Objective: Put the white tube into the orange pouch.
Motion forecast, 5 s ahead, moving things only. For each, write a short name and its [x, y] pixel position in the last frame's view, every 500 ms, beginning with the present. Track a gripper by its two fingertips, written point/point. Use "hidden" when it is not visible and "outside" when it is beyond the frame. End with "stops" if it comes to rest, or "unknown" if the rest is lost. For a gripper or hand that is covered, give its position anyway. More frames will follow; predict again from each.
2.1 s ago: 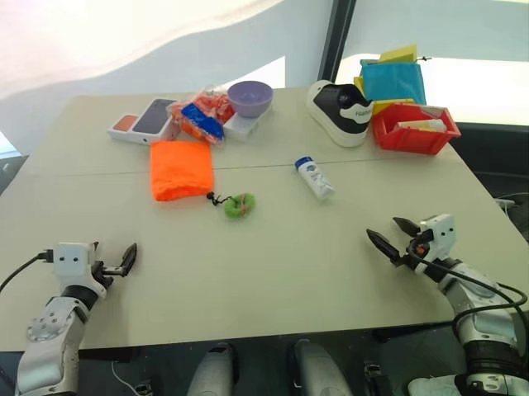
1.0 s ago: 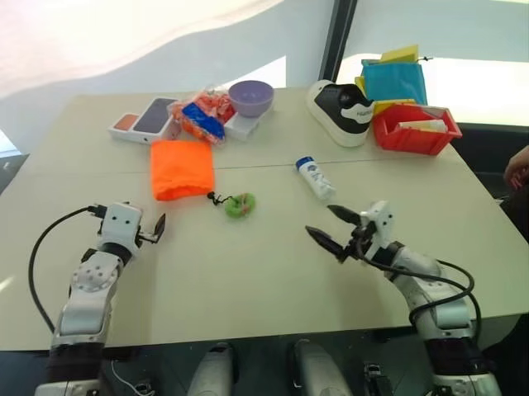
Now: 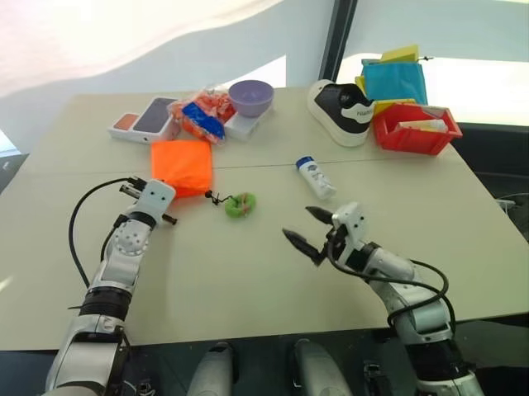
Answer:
white tube with blue cap: [315, 178] [315, 178] [315, 178] [312, 177] [234, 243] [213, 222] [205, 214] [197, 214] [188, 220] [179, 225] [175, 226]
orange drawstring pouch: [181, 169] [180, 179] [179, 195] [179, 194] [175, 194] [177, 193] [183, 197] [185, 204] [177, 210] [170, 214] [166, 216]
green fuzzy drawstring ring: [240, 205] [240, 205] [240, 205] [240, 205] [240, 205] [240, 205] [240, 205] hidden hidden [227, 208] [224, 209]
left gripper: [164, 188]/[172, 194] [168, 204]/[173, 207] [178, 224]/[183, 226] [175, 223]/[179, 225] [175, 212]/[179, 214] [182, 211]/[186, 213] [199, 215]/[202, 218] [206, 224]/[209, 227] [187, 231]/[191, 232] [167, 234]/[170, 236] [165, 244]/[167, 247]
right gripper: [282, 229]/[305, 207] [309, 192]/[337, 181] [308, 189]/[334, 180] [310, 190]/[329, 183] [244, 257]/[255, 238] [221, 236]/[233, 220] [211, 227]/[222, 211] [208, 229]/[219, 209] [212, 239]/[229, 212] [217, 247]/[232, 224] [200, 239]/[204, 234]

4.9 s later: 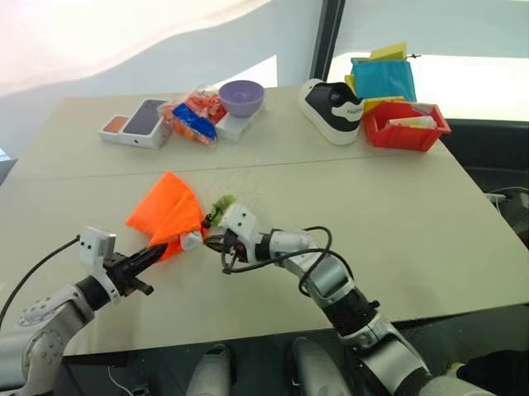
white tube with blue cap: [176, 226] [172, 224] [170, 226] hidden hidden [164, 227] hidden hidden hidden hidden hidden
orange drawstring pouch: [167, 216] [164, 217] [164, 218] [163, 219] [160, 224] [160, 223] [165, 221] [174, 219] [183, 217] stops
green fuzzy drawstring ring: [225, 210] [223, 207] [221, 209] [219, 210] [213, 215] [213, 215] [228, 213] [255, 211] [282, 209] [279, 212] [276, 210]
left gripper: [165, 243]/[168, 245] [164, 252]/[166, 254] [162, 249]/[165, 251] [157, 256]/[159, 259] [136, 258]/[142, 262] [123, 242]/[148, 251] [130, 230]/[157, 242] [153, 218]/[175, 237] [176, 205]/[194, 231] [214, 196]/[224, 226] [236, 199]/[236, 229]
right gripper: [203, 242]/[206, 238] [192, 226]/[196, 222] [191, 247]/[194, 242] [195, 235]/[198, 231] [212, 233]/[217, 227] [208, 231]/[217, 213] [228, 224]/[234, 213] [255, 221]/[261, 213] [283, 219]/[288, 213] [279, 223]/[285, 216] [277, 221]/[283, 215]

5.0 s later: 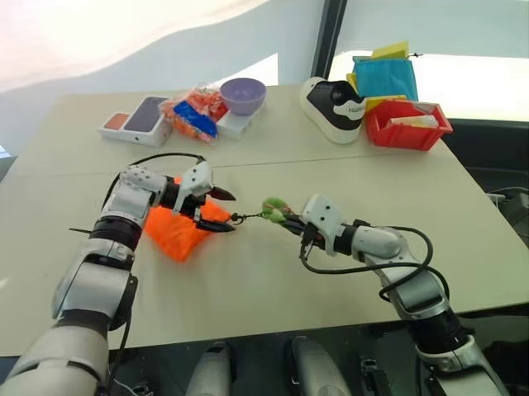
orange drawstring pouch: [182, 219] [185, 218] [186, 218] [183, 220] [182, 219] [182, 217] [181, 215] [180, 214] [179, 213] [178, 213] [172, 209]
green fuzzy drawstring ring: [276, 210] [275, 212] [275, 220] [275, 237] [277, 222] [277, 218] [276, 216] [276, 214] [276, 213] [276, 212] [294, 203]
left gripper: [236, 199]/[236, 229] [239, 206]/[237, 235] [241, 207]/[238, 235] [238, 213]/[233, 242] [243, 207]/[237, 241] [241, 199]/[241, 235] [244, 191]/[248, 227] [245, 196]/[248, 224] [245, 203]/[248, 219] [245, 208]/[246, 216] [211, 220]/[212, 228]
right gripper: [277, 221]/[283, 215] [277, 224]/[283, 218] [277, 232]/[282, 225] [280, 250]/[285, 243] [281, 236]/[286, 228] [280, 231]/[286, 224] [279, 229]/[285, 221] [279, 228]/[285, 220] [279, 226]/[285, 219] [279, 225]/[285, 218] [298, 211]/[303, 205]

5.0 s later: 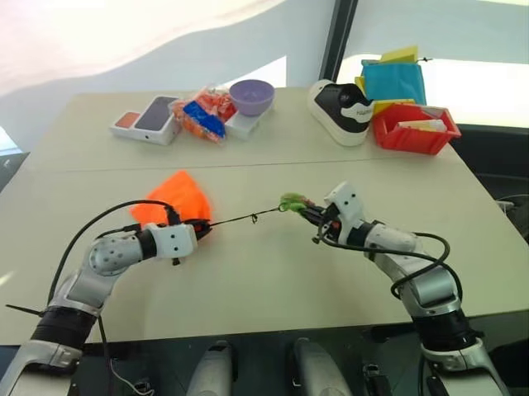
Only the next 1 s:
green fuzzy drawstring ring: [294, 203] [283, 221] [284, 225]
left gripper: [211, 220]/[212, 228] [201, 218]/[215, 246] [131, 233]/[160, 246]
right gripper: [298, 211]/[303, 205] [283, 229]/[296, 207] [303, 232]/[319, 211]

